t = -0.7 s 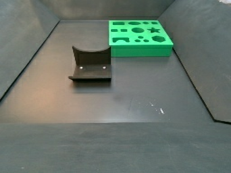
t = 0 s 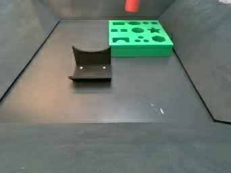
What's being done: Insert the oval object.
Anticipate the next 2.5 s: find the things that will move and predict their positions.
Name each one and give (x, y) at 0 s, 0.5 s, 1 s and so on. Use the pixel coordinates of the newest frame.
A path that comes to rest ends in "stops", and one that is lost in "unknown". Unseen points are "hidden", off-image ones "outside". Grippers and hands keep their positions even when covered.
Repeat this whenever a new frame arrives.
red oval peg: (133, 5) (134, 7) (136, 10) stops

